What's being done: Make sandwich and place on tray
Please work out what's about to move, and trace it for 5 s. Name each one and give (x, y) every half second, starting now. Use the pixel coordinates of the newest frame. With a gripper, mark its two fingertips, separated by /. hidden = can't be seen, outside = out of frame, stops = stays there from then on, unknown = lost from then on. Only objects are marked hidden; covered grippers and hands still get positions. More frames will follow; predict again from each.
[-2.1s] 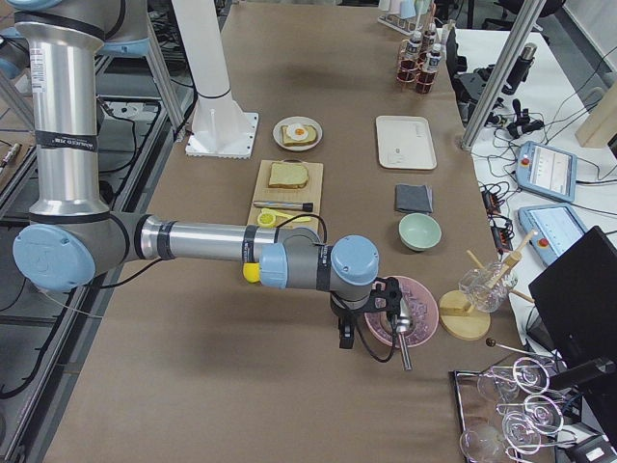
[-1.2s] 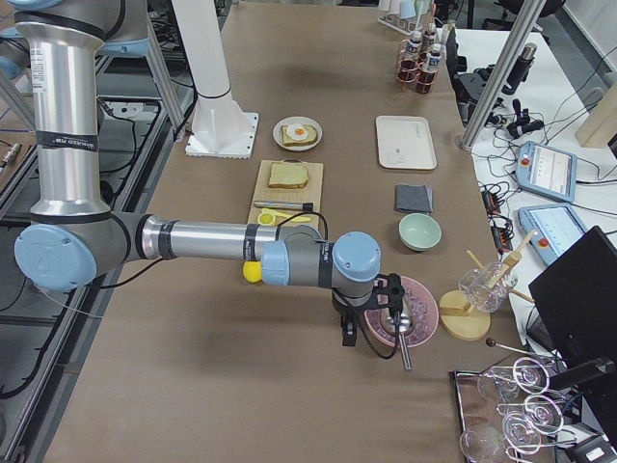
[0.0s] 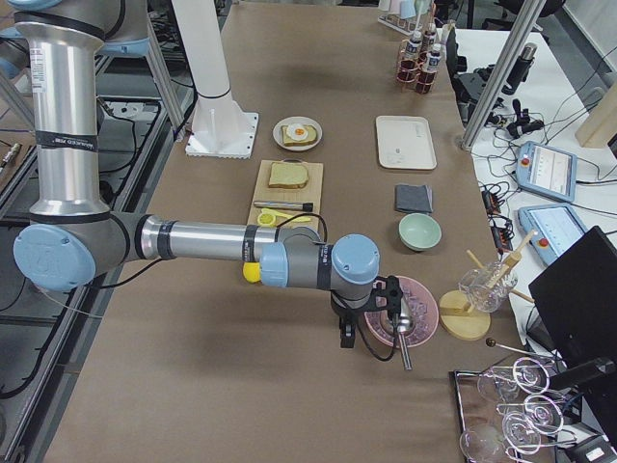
robot's left gripper: outside outside outside outside outside outside outside outside outside (369, 15)/(368, 21) (360, 55)/(357, 58)
robot's right gripper: (346, 303)/(346, 339) (346, 302)/(346, 338) (347, 299)/(348, 334) (347, 298)/(347, 333) (344, 300)/(344, 335) (343, 301)/(343, 336) (342, 302)/(342, 337) (349, 295)/(350, 330) (357, 277)/(362, 312) (361, 243)/(367, 276) (358, 218)/(363, 250)

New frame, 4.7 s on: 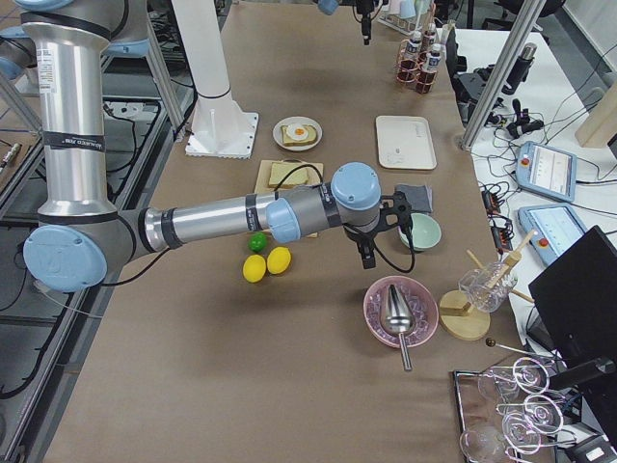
plain bread slice: (288, 175) (288, 175) (288, 175) (288, 175) (288, 175) (288, 175) (288, 175) (288, 175) (288, 175) (289, 168) (291, 160)
robot's left gripper: (367, 36)/(365, 41) (355, 58)/(352, 61) (351, 62)/(349, 66) (350, 66)/(349, 69) stops
robot's right gripper: (361, 228)/(368, 261) (355, 211)/(360, 241) (346, 183)/(348, 209) (325, 167)/(326, 190) (312, 171)/(314, 186) (302, 173)/(303, 188) (294, 174)/(294, 189) (288, 176)/(288, 189) (288, 182)/(288, 188) (290, 181)/(290, 182) (292, 165)/(292, 166)

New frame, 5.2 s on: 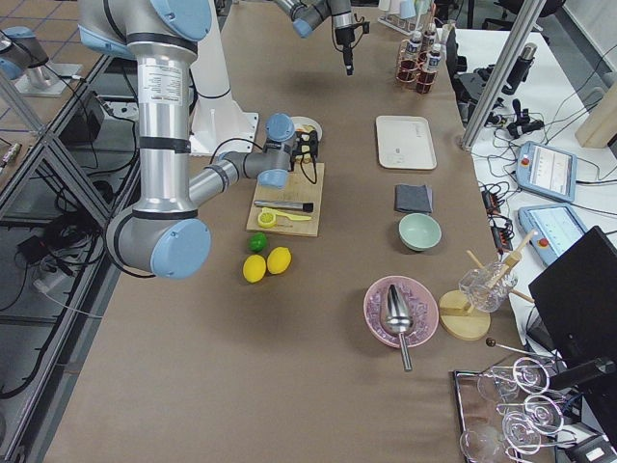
plain bread slice: (291, 157) (295, 143) (298, 129) stops
robot's left gripper: (350, 69)/(349, 73) (351, 68)/(350, 73) (351, 68)/(351, 73) (352, 68)/(351, 73) (352, 68)/(351, 73) (352, 69)/(351, 73) (347, 74)/(347, 78) (329, 91)/(329, 95) (309, 110)/(307, 113) stops
robot's right gripper: (293, 159)/(293, 160) (300, 135)/(300, 136) (301, 126)/(301, 127) (300, 135)/(300, 135) (298, 135)/(298, 136) (309, 124)/(308, 141) (333, 125)/(330, 148) (354, 147)/(351, 170) (364, 159)/(360, 183) stops

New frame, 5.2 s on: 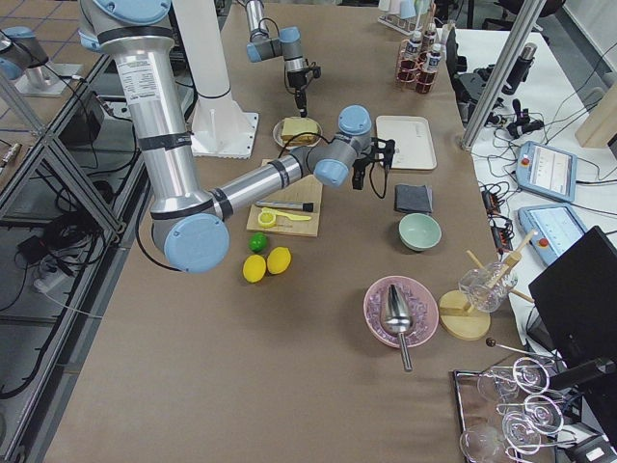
plain bread slice: (300, 127) (299, 127) (298, 126) (304, 124) (328, 117) (353, 110) (374, 114) (395, 121) (402, 123) (408, 125) (413, 128)
round white plate: (297, 134) (296, 134) (296, 133) (301, 131) (326, 124) (350, 117) (372, 121) (393, 127) (400, 130) (407, 133) (413, 136)
bread slice with fried egg: (298, 134) (297, 134) (296, 133) (302, 131) (327, 124) (351, 117) (373, 121) (394, 127) (401, 130) (408, 132) (413, 135)
robot's left gripper: (304, 114)/(303, 116) (302, 116)/(301, 118) (301, 118)/(301, 118) (300, 117)/(300, 117) (319, 104)/(319, 105) (347, 99)/(347, 100) (373, 107)/(374, 107) (391, 110)/(391, 110) (399, 112)/(399, 113) (401, 113)/(401, 113) (400, 119)/(401, 119)

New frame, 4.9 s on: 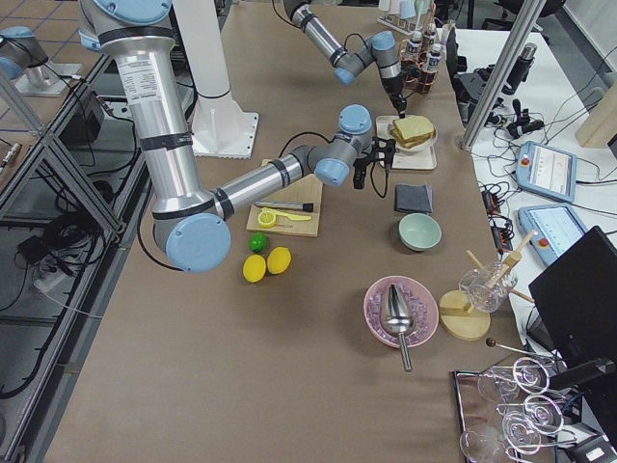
robot's left gripper: (401, 117)/(401, 117) (399, 121)/(399, 121) (398, 121)/(398, 122) (397, 119)/(397, 119) (397, 118)/(397, 118) (397, 118)/(397, 118) (395, 113)/(400, 116) (393, 82)/(401, 86) (386, 33)/(390, 40) outside/(384, 4) outside
robot's right gripper: (365, 162)/(361, 186) (367, 164)/(363, 188) (368, 165)/(364, 189) (369, 165)/(365, 189) (370, 163)/(366, 187) (370, 162)/(367, 186) (371, 162)/(367, 186) (375, 162)/(370, 187) (382, 183)/(378, 207) (381, 227)/(384, 252) (370, 274)/(375, 305)

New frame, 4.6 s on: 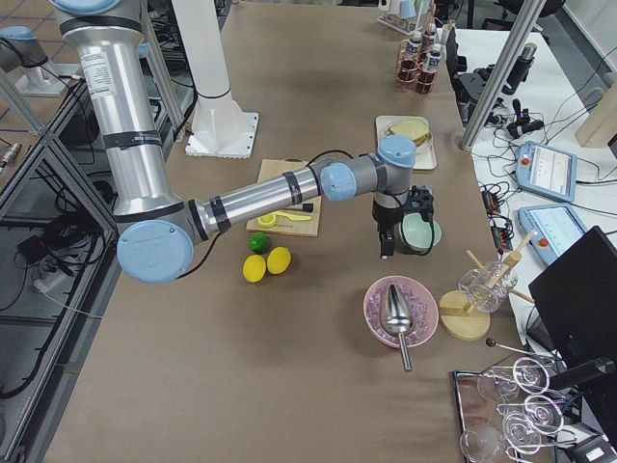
robot's left gripper: outside/(383, 0) outside outside outside outside outside outside stops
robot's right gripper: (380, 234)/(384, 259) (369, 277)/(373, 309) (364, 293)/(366, 327) (365, 297)/(367, 331) (366, 295)/(369, 330) (363, 297)/(364, 332) (357, 300)/(359, 335) (359, 298)/(361, 332) (358, 297)/(360, 332) (353, 299)/(354, 333) (349, 298)/(351, 332)

